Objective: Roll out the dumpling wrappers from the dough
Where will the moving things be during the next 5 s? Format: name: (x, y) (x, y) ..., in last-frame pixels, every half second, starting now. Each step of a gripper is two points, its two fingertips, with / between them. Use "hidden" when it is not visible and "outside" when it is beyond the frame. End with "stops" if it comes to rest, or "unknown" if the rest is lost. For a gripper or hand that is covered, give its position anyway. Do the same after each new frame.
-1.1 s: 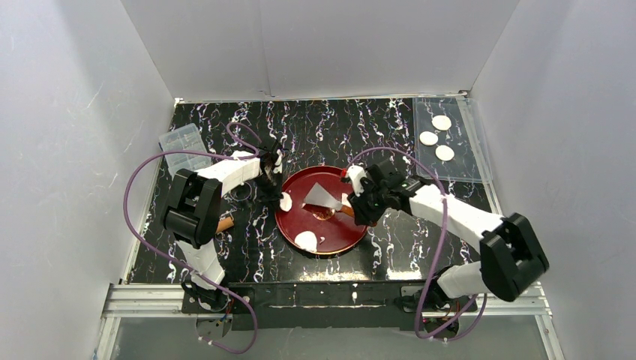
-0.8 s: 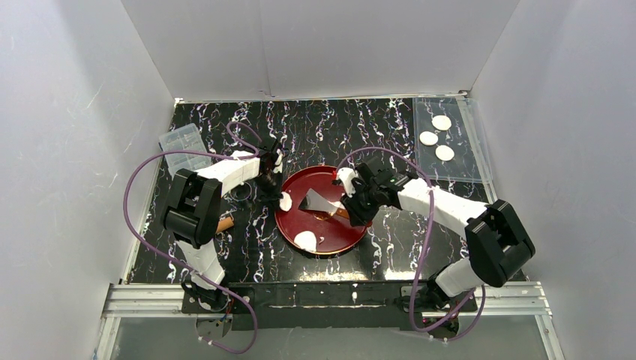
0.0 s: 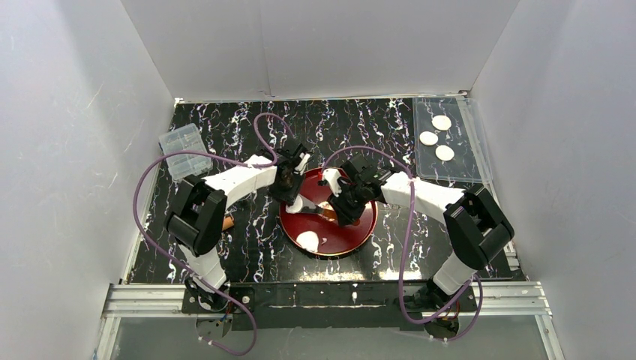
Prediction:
metal scraper with orange handle: (318, 209) (318, 206) (333, 190) (380, 153) (435, 137) (474, 136) (485, 144) (490, 149) (489, 151) (486, 153) (479, 155)
round white dough wrapper: (294, 204) (295, 200) (313, 179) (366, 136) (428, 115) (471, 112) (482, 121) (486, 127) (486, 130) (485, 133) (478, 136)
left gripper: (284, 203)/(294, 200) (280, 190)/(292, 188) (275, 175)/(288, 174) (274, 173)/(288, 173) (270, 174)/(284, 175) (267, 176)/(281, 177) stops
right gripper: (332, 219)/(336, 211) (335, 217)/(339, 209) (352, 204)/(357, 197) (393, 175)/(401, 169) (439, 159)/(447, 156) (471, 157)/(480, 157) (484, 165)/(493, 164) (489, 168)/(498, 167) (488, 169)/(496, 168) (483, 169)/(492, 168) (477, 169)/(486, 168)

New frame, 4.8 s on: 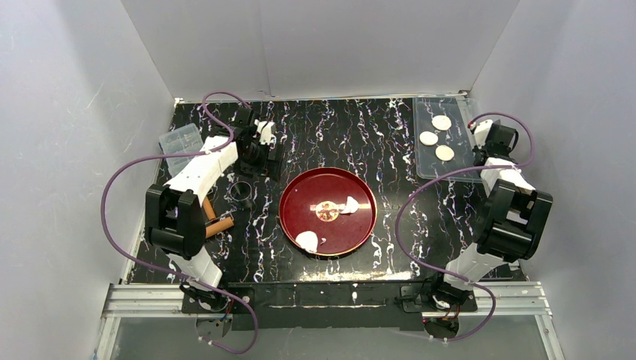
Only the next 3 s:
metal scraper with orange handle: (482, 154) (475, 155) (471, 155) (457, 147) (415, 117) (347, 179) (339, 209)
round white dough wrapper: (481, 135) (472, 137) (467, 137) (463, 137) hidden (459, 138) (459, 138)
left gripper: (263, 178)/(277, 180) (260, 177)/(275, 179) (259, 176)/(275, 178) (258, 176)/(274, 177) (256, 174)/(272, 175) (245, 175)/(262, 176) (238, 180)/(257, 181)
right gripper: (479, 169)/(488, 168) (473, 170)/(482, 168) (469, 170)/(478, 168) (457, 163)/(466, 160) (420, 137)/(428, 132) (358, 198)/(365, 192) (350, 231)/(359, 225)

